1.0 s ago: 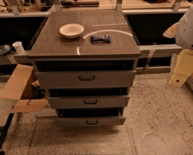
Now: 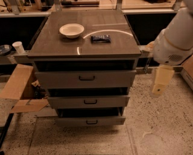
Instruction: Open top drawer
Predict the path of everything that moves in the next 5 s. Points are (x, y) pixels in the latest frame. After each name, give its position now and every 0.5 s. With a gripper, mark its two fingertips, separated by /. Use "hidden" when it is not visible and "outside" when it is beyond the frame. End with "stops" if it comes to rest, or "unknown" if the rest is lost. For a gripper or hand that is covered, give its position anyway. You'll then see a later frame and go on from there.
grey top drawer with black handle: (86, 75) (86, 75) (86, 75) (86, 75) (86, 75) (86, 75) (86, 75) (86, 76) (85, 78) (85, 81) (85, 80)
robot gripper with yellow fingers: (147, 47)/(155, 95) (127, 68)/(139, 106) (122, 70)/(133, 105) (117, 68)/(128, 101) (111, 65)/(119, 97) (108, 64)/(115, 94) (107, 67)/(112, 92) (107, 72)/(109, 89) (107, 77)/(109, 85) (108, 82)/(110, 89) (108, 81)/(110, 89)

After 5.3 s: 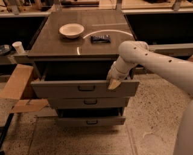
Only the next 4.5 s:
grey top drawer with black handle: (85, 80) (85, 80) (85, 80) (85, 81) (85, 85) (85, 90) stops
robot gripper with yellow fingers: (108, 81)/(110, 88) (107, 79)/(113, 95) (107, 78)/(115, 102) (106, 79)/(116, 107) (107, 88)/(113, 107) (109, 98)/(112, 109) (109, 100)/(112, 108) (107, 94)/(113, 110) (107, 87)/(118, 117) (107, 85)/(122, 120)

